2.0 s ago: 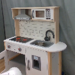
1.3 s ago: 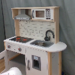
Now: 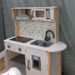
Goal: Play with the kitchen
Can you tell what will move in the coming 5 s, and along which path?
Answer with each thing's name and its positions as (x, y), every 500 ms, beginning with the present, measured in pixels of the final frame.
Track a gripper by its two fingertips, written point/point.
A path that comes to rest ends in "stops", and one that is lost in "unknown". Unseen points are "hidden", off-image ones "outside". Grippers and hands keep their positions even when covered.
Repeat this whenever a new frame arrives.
white oven door with window: (1, 64) (1, 64) (1, 64) (2, 65) (5, 65) (10, 65) (14, 65) (15, 64) (16, 63) stops
white robot gripper: outside outside outside outside outside (12, 60)/(13, 67) (15, 58)/(15, 65) (16, 57)/(16, 64) (15, 56)/(15, 64) (13, 54)/(13, 62) (10, 53)/(11, 61)

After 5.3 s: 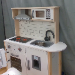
white robot gripper: (8, 52)/(10, 60) (7, 51)/(9, 59) (6, 50)/(8, 58) (4, 49)/(8, 57) (3, 49)/(7, 56) (2, 49)/(7, 55) (2, 49)/(7, 54) (3, 49)/(8, 53) (5, 49)/(10, 52) (7, 49)/(12, 51) (8, 48)/(14, 50)

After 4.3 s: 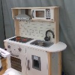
white robot gripper: (6, 49)/(11, 52) (8, 49)/(14, 51) (9, 48)/(16, 50) (12, 48)/(18, 50) (13, 49)/(20, 51) (15, 49)/(21, 51) (16, 49)/(22, 50) (17, 48)/(22, 50) (18, 48)/(22, 50) (18, 48)/(22, 50) (18, 48)/(21, 51)

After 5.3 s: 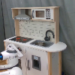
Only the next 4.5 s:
white robot gripper: (18, 48)/(21, 51) (19, 48)/(21, 51) (19, 47)/(21, 51) (19, 47)/(20, 51) (19, 47)/(20, 52) (19, 47)/(20, 52) (17, 47)/(18, 53) (14, 46)/(16, 53) (14, 44)/(17, 52) (14, 42)/(18, 49)

